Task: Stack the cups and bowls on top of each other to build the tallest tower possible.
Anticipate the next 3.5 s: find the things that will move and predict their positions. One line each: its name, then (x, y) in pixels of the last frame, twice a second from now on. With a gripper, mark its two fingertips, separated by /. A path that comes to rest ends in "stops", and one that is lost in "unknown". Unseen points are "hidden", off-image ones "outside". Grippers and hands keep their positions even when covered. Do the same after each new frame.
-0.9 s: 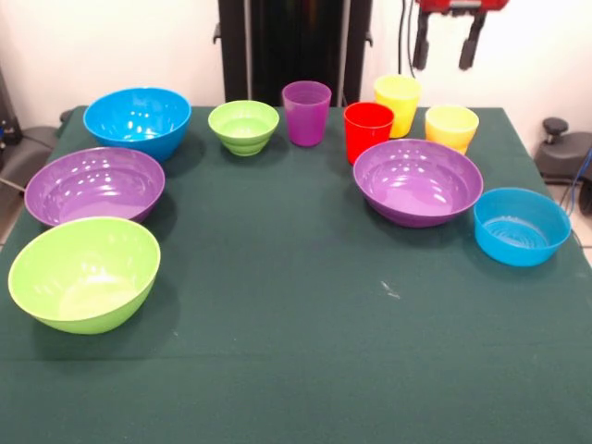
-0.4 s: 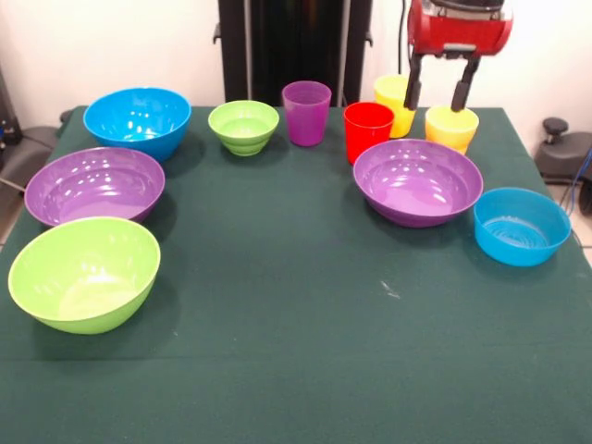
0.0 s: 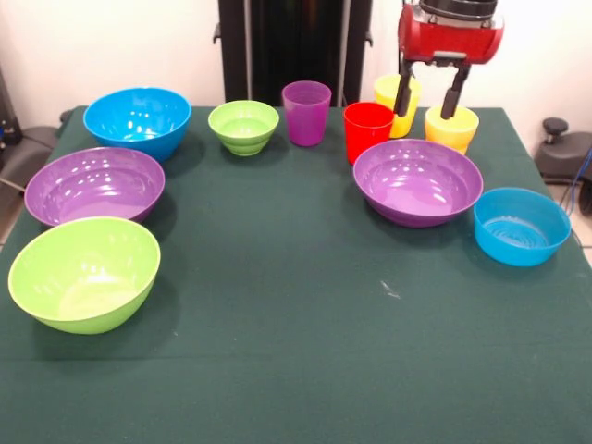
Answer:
gripper: (444, 117)/(410, 115) (439, 121)/(405, 119) (423, 147)/(391, 145) (409, 161)/(377, 158) (394, 167)/(363, 164) (393, 173)/(361, 170) stops

